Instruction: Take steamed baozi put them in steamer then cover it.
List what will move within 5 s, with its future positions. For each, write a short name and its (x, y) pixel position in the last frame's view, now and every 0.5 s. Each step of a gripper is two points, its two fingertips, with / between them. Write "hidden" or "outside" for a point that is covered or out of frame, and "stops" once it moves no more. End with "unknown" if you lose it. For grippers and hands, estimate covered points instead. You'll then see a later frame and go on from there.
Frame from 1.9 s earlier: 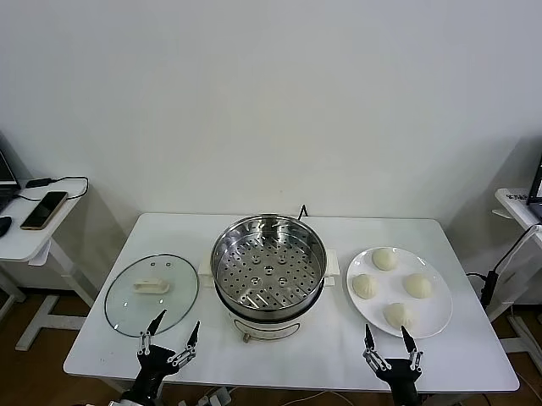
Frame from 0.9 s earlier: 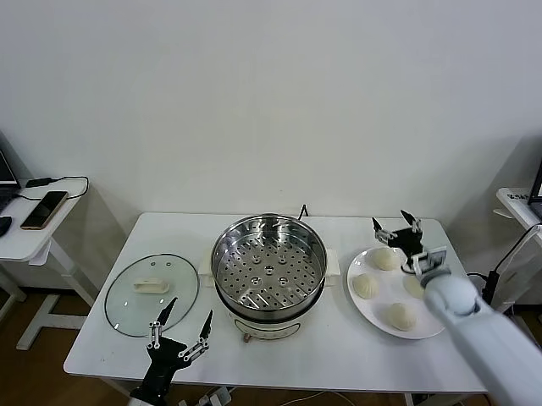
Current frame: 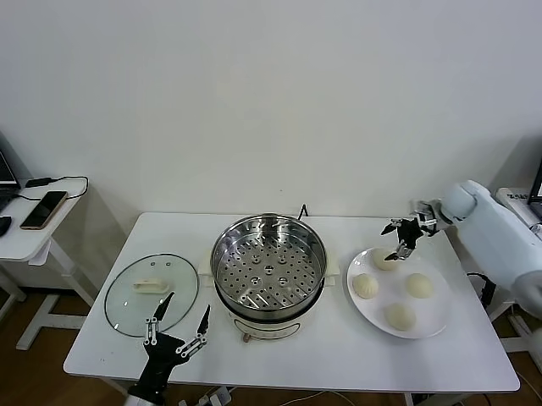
white baozi: (384, 259) (384, 259) (384, 259) (384, 250) (346, 209) (299, 221) (277, 239) (271, 243) stops
robot's left gripper: (171, 295)/(209, 308) (170, 296)/(208, 308) (169, 296)/(207, 308) (169, 293)/(207, 305) (170, 290)/(209, 302) (167, 289)/(205, 300) (164, 287)/(203, 298) stops
robot's right gripper: (388, 238)/(393, 264) (388, 245)/(396, 269) (388, 248)/(394, 267) (386, 232)/(393, 250) (337, 192)/(353, 210) (285, 219)/(309, 229) (269, 237)/(293, 243) (260, 236)/(290, 243) (293, 205)/(321, 222) (359, 219)/(375, 245) (368, 257)/(380, 283)

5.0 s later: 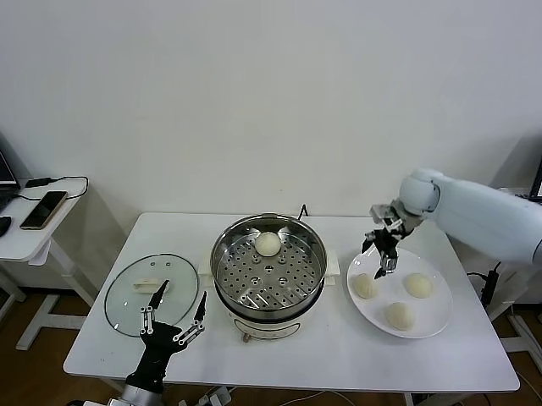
white baozi: (365, 286) (365, 286) (366, 278) (367, 270) (331, 223) (273, 245) (256, 258) (240, 271) stops
robot's right gripper: (368, 257)/(380, 283) (364, 270)/(373, 296) (366, 276)/(373, 297) (365, 253)/(374, 273) (322, 214)/(334, 235) (270, 239)/(282, 260) (245, 253)/(255, 274) (240, 252)/(253, 280) (292, 216)/(307, 244) (384, 237)/(401, 264) (400, 281)/(416, 310)

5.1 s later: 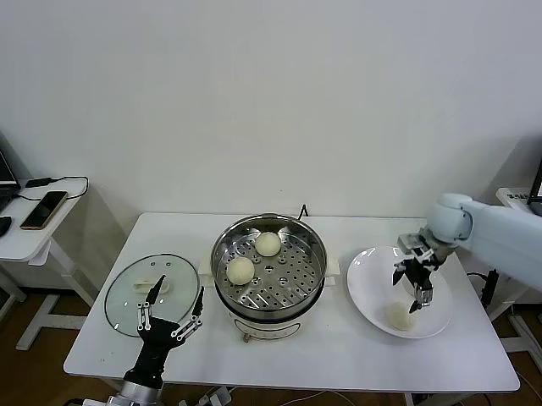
white baozi: (400, 316) (400, 316) (399, 308) (368, 255) (313, 243) (283, 277) (274, 293) stops
robot's right gripper: (399, 287)/(415, 315) (397, 300)/(411, 328) (398, 299)/(410, 322) (364, 240)/(381, 259) (300, 241)/(325, 252) (274, 276)/(300, 277) (266, 296)/(292, 293) (259, 287)/(294, 284) (306, 222)/(336, 240) (389, 226)/(406, 252) (415, 255)/(429, 282)

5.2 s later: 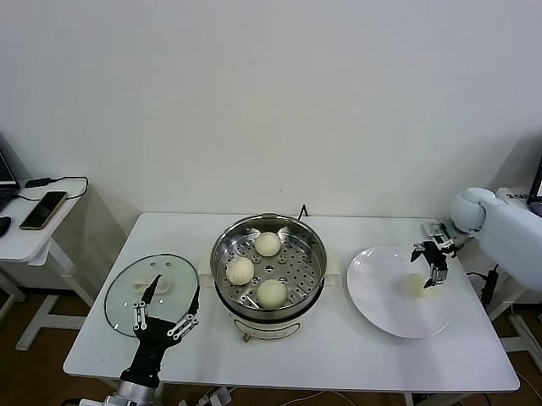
white baozi: (418, 285) (418, 285) (418, 285) (406, 250) (369, 253) (333, 257) (297, 260) stops
robot's left gripper: (158, 277)/(198, 288) (157, 278)/(198, 288) (157, 277)/(198, 287) (160, 273)/(200, 284) (162, 272)/(202, 284) (159, 271)/(200, 282) (156, 269)/(198, 280) (154, 268)/(196, 278) (151, 265)/(193, 275) (145, 254)/(189, 264) (144, 250)/(185, 262)
robot's right gripper: (418, 263)/(430, 289) (418, 271)/(430, 298) (420, 275)/(429, 295) (403, 240)/(413, 260) (334, 216)/(346, 237) (303, 237)/(315, 257) (300, 249)/(311, 269) (295, 247)/(310, 273) (259, 224)/(269, 256) (274, 135)/(254, 165) (378, 156)/(344, 167)

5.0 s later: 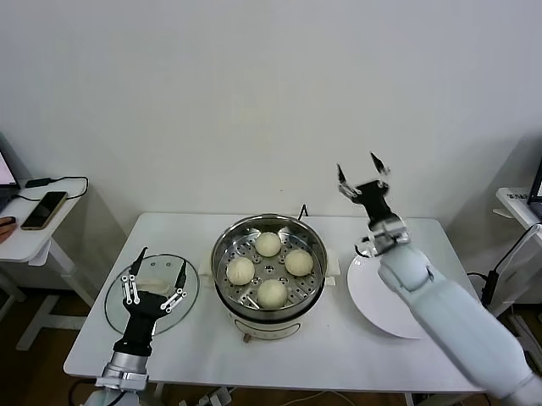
glass lid with white handle: (152, 295) (152, 295) (152, 295) (152, 295) (152, 295) (151, 295) (149, 283) (148, 254) (181, 237) (229, 243) (255, 254)
robot's left gripper: (144, 250)/(185, 262) (145, 267)/(170, 283) (143, 280)/(155, 297) (146, 270)/(155, 287) (146, 264)/(154, 281) (148, 263)/(153, 275) (149, 266)/(150, 268) (131, 231)/(134, 234) (167, 202)/(169, 205) (225, 206)/(227, 210) (253, 220)/(254, 224)
robot's right gripper: (378, 156)/(344, 167) (404, 224)/(371, 229) (411, 250)/(376, 254) (412, 256)/(378, 261) (411, 260)/(377, 264) (412, 260)/(378, 264) (410, 260)/(376, 264) (409, 257)/(375, 261) (411, 257)/(376, 261) (414, 259)/(380, 263) (416, 259)/(382, 263)

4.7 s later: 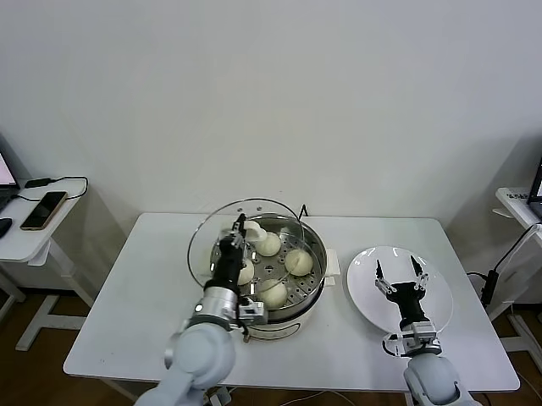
glass lid with white handle: (246, 249) (262, 258) (268, 259) stops
robot's left gripper: (240, 213)/(241, 217) (259, 222)/(260, 225) (269, 223)/(269, 227) (273, 227)/(273, 230) (273, 229)/(273, 232) (273, 229)/(273, 233) (273, 230)/(273, 233) (272, 225)/(272, 237) (269, 222)/(270, 245) (253, 225)/(258, 250) (193, 207)/(222, 228)

